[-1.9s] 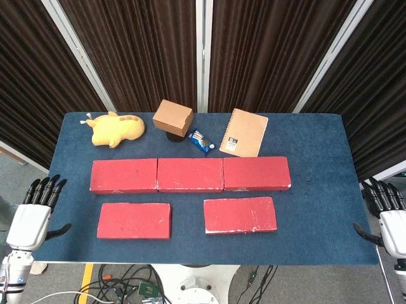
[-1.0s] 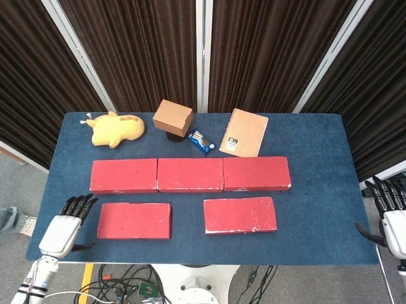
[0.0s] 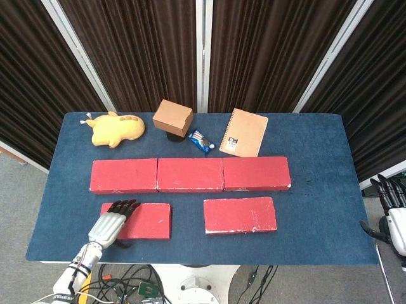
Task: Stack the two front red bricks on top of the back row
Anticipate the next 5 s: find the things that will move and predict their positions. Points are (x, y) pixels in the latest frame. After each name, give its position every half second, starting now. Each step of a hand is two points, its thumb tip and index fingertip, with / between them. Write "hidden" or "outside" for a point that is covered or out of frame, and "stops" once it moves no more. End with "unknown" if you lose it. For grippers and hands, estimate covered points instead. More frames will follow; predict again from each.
red brick: (134, 221) (134, 221) (134, 221) (134, 221) (137, 218) (142, 198) (148, 179) (152, 171) stops
left robot hand: (131, 245)/(141, 203) (129, 244)/(141, 201) (129, 242)/(141, 200) (130, 242)/(141, 200) (133, 239)/(143, 196) (137, 219)/(146, 175) (144, 198)/(151, 156) (151, 189)/(157, 150) stops

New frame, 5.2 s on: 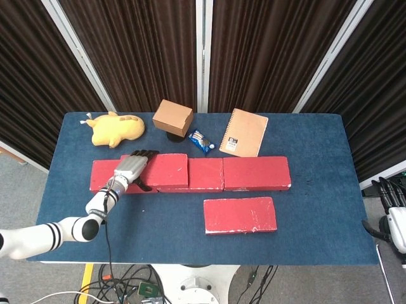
red brick with chipped edges: (240, 216) (240, 216) (240, 216) (240, 216) (240, 216) (240, 216) (240, 216) (240, 216) (239, 216) (240, 201) (242, 180)
left robot hand: (152, 189)/(160, 152) (154, 189)/(160, 150) (144, 192)/(152, 150) (106, 202)/(109, 154) (80, 221)/(76, 175) (75, 226)/(68, 180) (73, 229)/(68, 184) (72, 230)/(67, 184) stops
right robot hand: (362, 220)/(372, 181) (363, 220)/(373, 180) (359, 221)/(367, 180) (330, 227)/(324, 185) (284, 239)/(264, 199) (260, 239)/(240, 200) (253, 235)/(235, 197) (247, 235)/(232, 197) (246, 235)/(232, 195) (249, 221)/(234, 180) (252, 200)/(236, 159)

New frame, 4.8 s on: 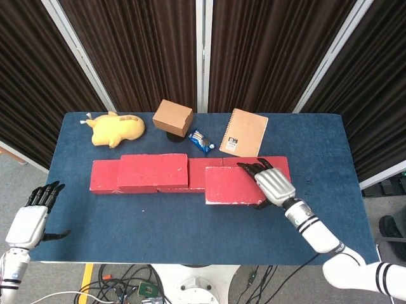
red brick with chipped edges: (242, 186) (241, 170) (234, 170) (227, 170) (224, 172) stops
right robot hand: (253, 206)/(237, 164) (248, 189)/(233, 149) (241, 188)/(225, 149) (235, 188)/(219, 150) (231, 189)/(217, 150) (230, 189)/(216, 151) (230, 187)/(216, 149) (228, 187)/(215, 150) (228, 187)/(214, 150) (228, 189)/(212, 150) (228, 187)/(215, 147)

